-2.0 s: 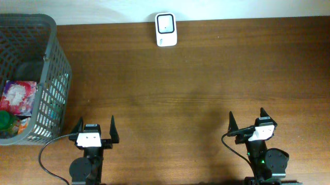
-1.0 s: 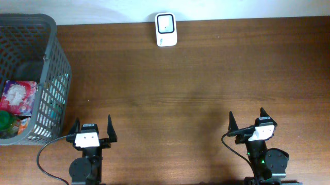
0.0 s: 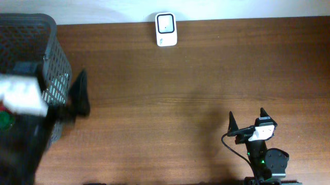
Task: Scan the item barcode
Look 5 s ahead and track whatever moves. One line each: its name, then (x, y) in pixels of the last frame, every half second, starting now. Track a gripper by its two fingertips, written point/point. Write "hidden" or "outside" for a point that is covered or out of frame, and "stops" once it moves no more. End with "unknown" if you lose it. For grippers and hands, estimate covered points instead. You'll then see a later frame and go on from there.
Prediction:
red and purple packet: (19, 98) (19, 98) (19, 98) (19, 94) (31, 36) (157, 62) (186, 86) (186, 86) (186, 78) stops
robot's left gripper: (34, 70)/(82, 75) outside/(5, 59) (13, 101)/(36, 92) (27, 100)/(27, 100) (4, 26)/(4, 26) (177, 58)/(177, 58) (179, 61)/(198, 77) (176, 98)/(185, 96) (171, 72)/(191, 78) outside/(1, 60) (28, 101)/(49, 90)

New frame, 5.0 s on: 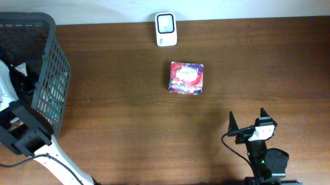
grey plastic basket: (31, 78) (31, 75) (31, 72) stops
white tube with gold cap: hidden hidden (85, 32) (158, 75) (163, 91) stops
teal wipes pouch: hidden hidden hidden hidden hidden hidden hidden hidden hidden (130, 55) (149, 88)
robot's left gripper: (28, 101)/(49, 90) (38, 104)/(39, 103) (3, 33)/(4, 32) (158, 61)/(159, 61) (177, 81)/(192, 80) (17, 33)/(50, 24) (4, 74)/(26, 61) (44, 82)/(53, 80) outside (126, 56)/(126, 56) (149, 89)/(150, 89)

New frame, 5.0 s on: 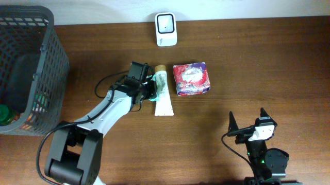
small teal and white tissue pack: hidden hidden hidden hidden hidden (94, 46) (159, 84) stops
small orange pack: (25, 121) (25, 121) (25, 121) (25, 121) hidden hidden (25, 121) hidden hidden hidden (14, 23)
robot's left gripper: (149, 89)/(150, 89) (102, 45)/(124, 42) outside/(14, 41) (20, 101)/(38, 92) (34, 101)/(37, 100) (115, 51)/(118, 50) (149, 86)/(172, 86) outside/(30, 38) (23, 111)/(43, 109) (28, 123)/(35, 123) (5, 18)/(5, 18)

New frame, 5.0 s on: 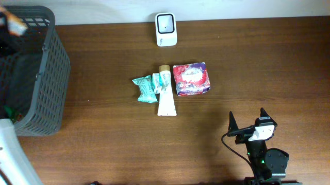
small orange pack: (14, 23) (134, 77) (131, 79) (128, 82) (128, 82) (128, 82) (128, 82) (128, 83) (116, 75) stops
jar with green lid: (8, 116) (8, 116) hidden hidden (7, 117) (8, 106) (14, 33) (104, 69) (117, 72) (129, 67) (129, 67)
robot's left gripper: (5, 18)/(5, 18) (137, 66)/(137, 66) (108, 45)/(136, 45) outside/(7, 70) outside/(14, 96) outside/(11, 112) outside (114, 72)/(133, 72) (112, 66)/(127, 63) (120, 68)/(141, 68) (118, 40)/(147, 41)

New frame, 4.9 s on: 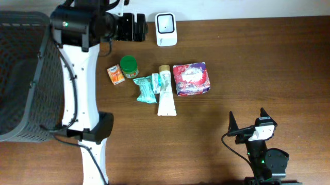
red and purple packet: (191, 79) (191, 79) (191, 79) (191, 79) (204, 81) (248, 85) (235, 82) (222, 79) (216, 81) (222, 90) (218, 93)
robot's left gripper: (118, 29)/(147, 30) (76, 87)/(108, 83) (60, 93)/(92, 82) stops
robot's right gripper: (232, 113)/(259, 110) (223, 115)/(248, 106) (235, 90)/(270, 65) (207, 64)/(223, 65) (203, 82)/(203, 82) (252, 85)/(254, 85) (220, 62)/(245, 66) (219, 87)/(226, 93) (222, 59)/(222, 59) (249, 86)/(249, 86) (207, 66)/(233, 65)

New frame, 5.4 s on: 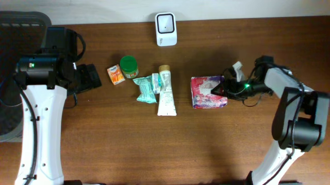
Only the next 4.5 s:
red and purple packet: (209, 92) (202, 61) (196, 31) (219, 29) (286, 71) (313, 87) stops
white tube with gold cap: (166, 91) (166, 91) (166, 91) (166, 91) (166, 91) (166, 91) (177, 88) (203, 87) (215, 88) (203, 79)
robot's right gripper: (213, 93)/(222, 96) (201, 37)/(201, 37) (172, 34)/(172, 34) (273, 49)/(273, 49) (281, 50)/(288, 65) (166, 99)/(177, 97) (166, 97)/(166, 97) (196, 91)/(212, 88) (218, 82)/(233, 88) (206, 83)/(207, 84)

